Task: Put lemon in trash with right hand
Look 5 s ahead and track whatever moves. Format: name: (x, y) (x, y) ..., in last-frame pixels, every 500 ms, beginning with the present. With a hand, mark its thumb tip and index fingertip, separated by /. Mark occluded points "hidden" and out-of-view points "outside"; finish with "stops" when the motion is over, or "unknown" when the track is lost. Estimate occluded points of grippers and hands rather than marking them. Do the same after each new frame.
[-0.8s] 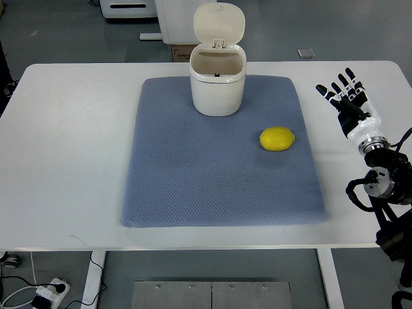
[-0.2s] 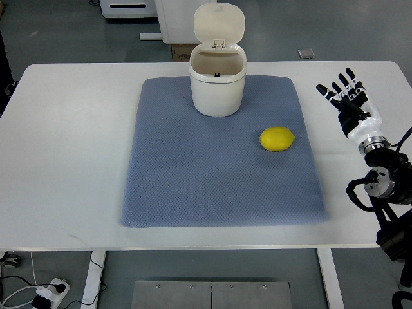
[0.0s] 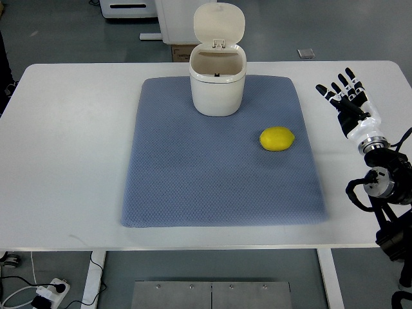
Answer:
black and white robot hand: (317, 86)/(347, 69) (317, 83)/(348, 65) (322, 82)/(353, 63) (317, 93)/(347, 66) (308, 106)/(338, 70) (304, 115)/(330, 74) (302, 130)/(324, 83) (282, 149)/(295, 97) (277, 154)/(287, 105) (278, 154)/(283, 114) (279, 153)/(281, 120)

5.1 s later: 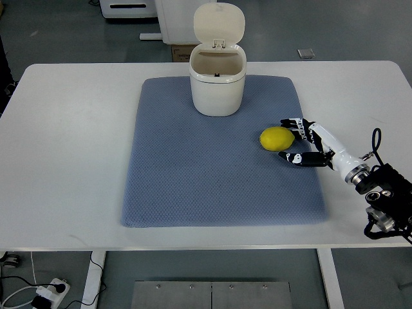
yellow lemon: (277, 139) (277, 136) (277, 103) (272, 64) (244, 45) (205, 66) hidden hidden hidden hidden hidden
black and white robot hand: (279, 153)/(281, 121) (281, 146)/(282, 122) (281, 112)/(282, 88) (276, 72)/(277, 48) (254, 43)/(254, 22) (235, 41)/(232, 33) (244, 45)/(240, 35) (265, 51)/(273, 33) (285, 56)/(307, 32) (303, 61)/(334, 35) (310, 65)/(345, 51)

